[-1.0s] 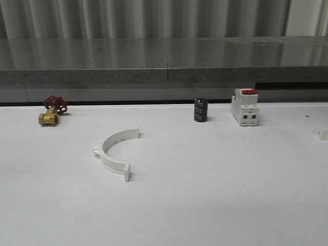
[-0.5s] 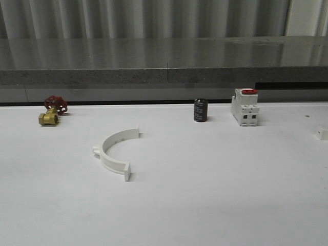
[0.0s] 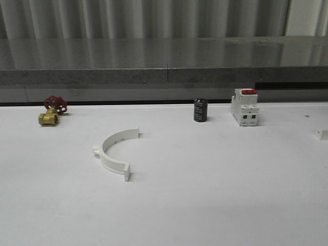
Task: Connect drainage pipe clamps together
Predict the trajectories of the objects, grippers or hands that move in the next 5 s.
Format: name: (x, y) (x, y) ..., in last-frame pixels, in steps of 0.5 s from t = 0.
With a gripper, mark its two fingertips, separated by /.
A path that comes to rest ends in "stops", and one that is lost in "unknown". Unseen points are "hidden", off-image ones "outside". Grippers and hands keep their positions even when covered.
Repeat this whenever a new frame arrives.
white half-ring pipe clamp: (323, 134) (322, 130) (305, 120) (237, 130) (190, 137) (176, 142) (163, 146) (154, 150) (154, 151) stops
robot's right gripper: outside outside outside (234, 120)/(247, 122) (191, 138)/(203, 139) (178, 146)/(190, 147) (170, 151)/(181, 153) (167, 151)/(178, 153) (167, 151)/(178, 153) (161, 148)/(180, 152) (157, 135)/(181, 139)

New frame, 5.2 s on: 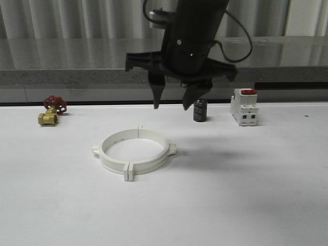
robot's right gripper: (157, 109)/(181, 111) (277, 58)/(309, 58) outside outside outside outside outside outside outside stops

